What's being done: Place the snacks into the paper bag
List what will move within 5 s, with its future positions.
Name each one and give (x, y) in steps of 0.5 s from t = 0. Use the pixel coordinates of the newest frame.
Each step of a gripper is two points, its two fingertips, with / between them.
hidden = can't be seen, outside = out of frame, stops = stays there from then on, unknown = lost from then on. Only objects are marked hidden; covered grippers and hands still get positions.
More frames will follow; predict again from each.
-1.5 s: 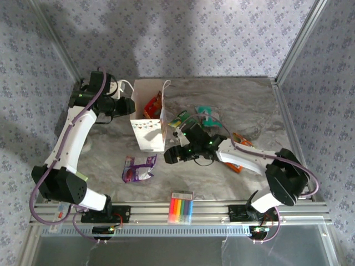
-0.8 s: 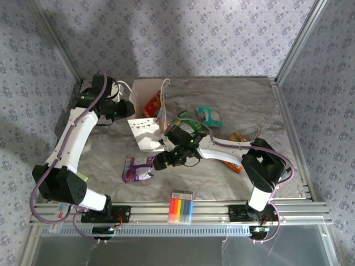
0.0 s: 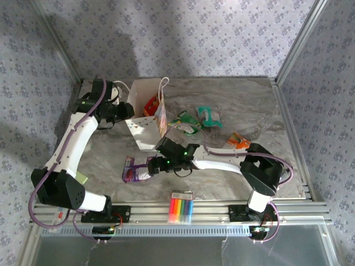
purple snack packet: (139, 168) (139, 168) (139, 168) (139, 168) (140, 168) (145, 169) (155, 169) (169, 163) (182, 155) (195, 147) (204, 144)
robot's left gripper: (125, 116)/(132, 113) (125, 116)/(132, 114) (125, 117)/(132, 115) (124, 118)/(131, 116) (124, 119)/(131, 116) (124, 119)/(131, 117) (125, 119)/(132, 117) (124, 118)/(132, 115) (125, 102)/(133, 99) (124, 98)/(131, 96) (126, 99)/(127, 98)
robot's right gripper: (151, 170)/(166, 168) (144, 172)/(159, 170) (142, 173)/(158, 171) (142, 174)/(156, 172) (145, 174)/(150, 173) (151, 172)/(152, 172) (161, 172)/(161, 172) (177, 167)/(177, 167) (188, 160)/(189, 160) (205, 153)/(205, 153) (211, 151)/(212, 151)

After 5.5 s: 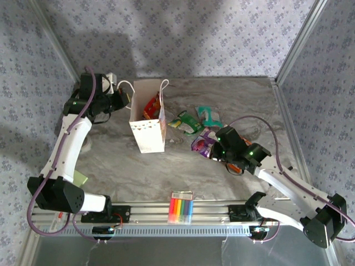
purple snack packet: (206, 143) (201, 130) (190, 117) (172, 102) (157, 93) (146, 88) (141, 87) (143, 90) (147, 96) (150, 101) (151, 104)
robot's right gripper: (213, 151)/(213, 151) (210, 140)/(210, 140) (196, 125)/(197, 125) (180, 110)/(181, 110) (164, 102)/(165, 102) (154, 94)/(155, 94) (149, 93)/(149, 92) (150, 96)/(151, 96) (155, 101)/(155, 101) (159, 106)/(159, 106) (159, 107)/(159, 107)

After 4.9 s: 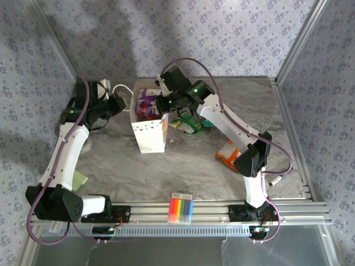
purple snack packet: (151, 103) (151, 105) (151, 107) (149, 110) (149, 115) stops
robot's left gripper: (124, 103)/(124, 103) (124, 103)/(124, 103) (124, 103)/(124, 103) (124, 104)/(124, 104) (124, 104)/(125, 104) (125, 104)/(125, 104) (126, 104)/(126, 104) (127, 103)/(128, 103) (129, 102)/(129, 102) (130, 104)/(130, 104) (133, 106)/(135, 105)
robot's right gripper: (159, 107)/(159, 107) (159, 109)/(159, 108) (158, 110)/(159, 110) (157, 114)/(158, 113) (156, 115)/(159, 114) (156, 115)/(158, 114) (162, 106)/(165, 104) (182, 108)/(186, 107) (207, 117)/(214, 116) (222, 129)/(234, 132) (239, 145)/(250, 154)

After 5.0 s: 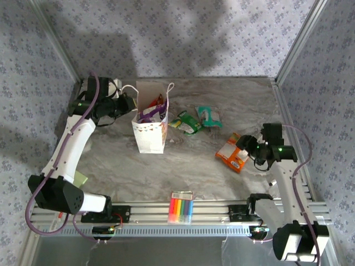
orange snack packet: (235, 152) (235, 152) (235, 152) (235, 152) (234, 152) (232, 150) (231, 149) (231, 149) (231, 147) (224, 134) (213, 114)
robot's right gripper: (239, 144)/(250, 154) (239, 152)/(249, 164) (235, 155)/(244, 166) (235, 156)/(243, 167) (238, 160)/(243, 167) (237, 158)/(237, 159) (237, 158)/(237, 159) (237, 156)/(237, 156) (235, 149)/(236, 149) (229, 137)/(230, 137) (218, 114)/(218, 114)

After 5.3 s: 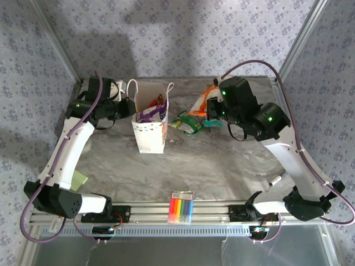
orange snack packet: (207, 102) (195, 93) (176, 85) (167, 82) (162, 83) (157, 83) (155, 88) (157, 92) (155, 103) (154, 107) (153, 107)
robot's right gripper: (210, 103)/(210, 103) (197, 95)/(197, 95) (176, 87)/(176, 87) (163, 87)/(163, 86) (153, 88)/(154, 88) (159, 86)/(159, 86) (160, 91)/(161, 91) (163, 96)/(163, 95) (162, 99)/(167, 92) (163, 99)/(167, 93) (166, 97)/(172, 92)

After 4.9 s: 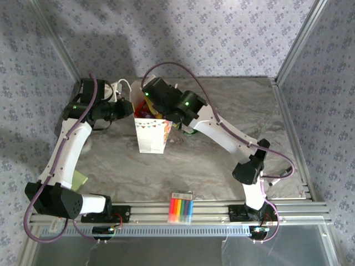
robot's left gripper: (131, 110)/(133, 110) (131, 110)/(133, 110) (130, 111)/(132, 110) (128, 113)/(130, 112) (125, 115)/(127, 114) (120, 117)/(123, 116) (123, 112)/(128, 110) (127, 108)/(133, 106) (127, 111)/(131, 110) stops
robot's right gripper: (165, 98)/(170, 92) (171, 99)/(177, 94) (187, 103)/(195, 99) (205, 111)/(213, 108) (220, 120)/(229, 119) (229, 127)/(237, 129) (229, 127)/(237, 129) (231, 127)/(239, 129) (232, 128)/(239, 131) (223, 127)/(232, 131) (220, 123)/(229, 127)

